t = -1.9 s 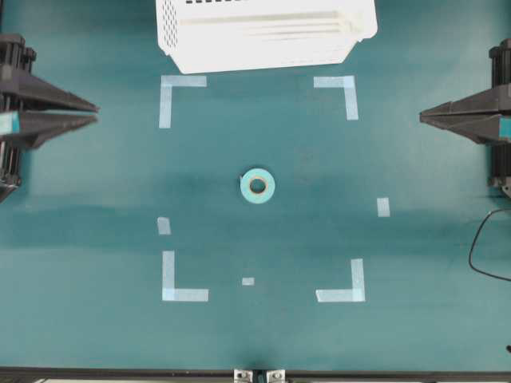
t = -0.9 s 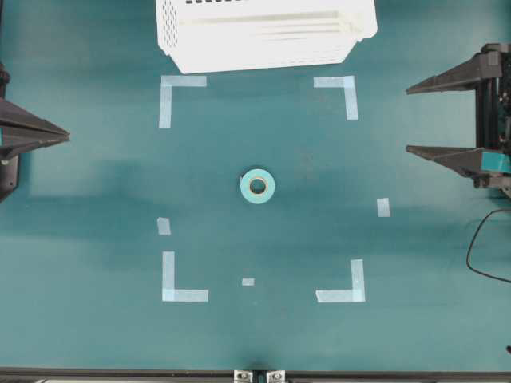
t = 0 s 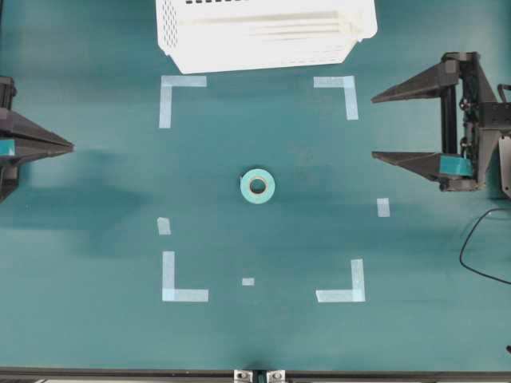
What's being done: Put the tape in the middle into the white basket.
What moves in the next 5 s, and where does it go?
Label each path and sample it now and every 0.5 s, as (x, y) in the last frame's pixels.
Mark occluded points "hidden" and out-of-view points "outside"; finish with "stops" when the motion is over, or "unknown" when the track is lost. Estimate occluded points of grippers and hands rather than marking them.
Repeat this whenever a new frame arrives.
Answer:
robot's right gripper: (392, 128) (370, 131) (342, 136) (324, 145) (312, 153) (299, 162) (287, 173) (281, 177) (274, 179) (270, 181) (270, 182)

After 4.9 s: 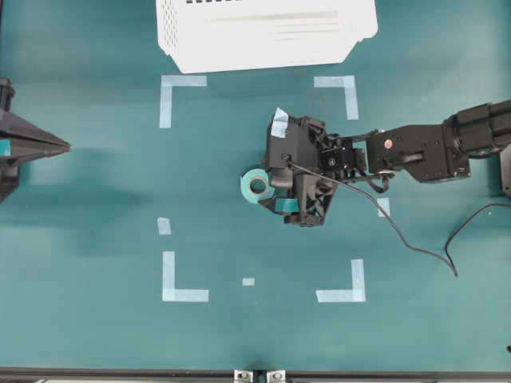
teal tape roll: (257, 186) (257, 186) (257, 186) (257, 186) (256, 186) (255, 185) (252, 184) (244, 177) (238, 165) (244, 99) (254, 31)
robot's right gripper: (270, 182) (268, 184) (266, 186) (263, 187) (263, 187) (263, 187) (258, 184) (250, 176) (244, 170) (245, 100) (258, 24)

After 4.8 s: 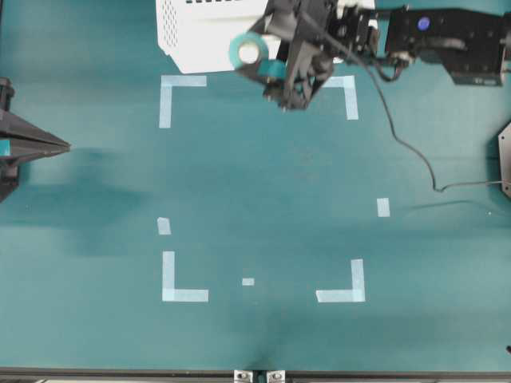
teal tape roll: (248, 53) (261, 0) hidden hidden (267, 33) stops
robot's right gripper: (253, 50) outside outside outside outside (251, 31) (245, 109) (257, 130) (271, 141) (285, 150) (309, 148)

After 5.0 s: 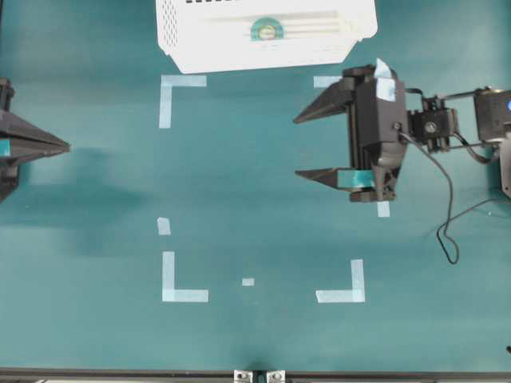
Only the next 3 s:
robot's right gripper: (311, 147) (344, 142) (380, 141) (422, 136) (449, 139) (454, 143) (455, 149)

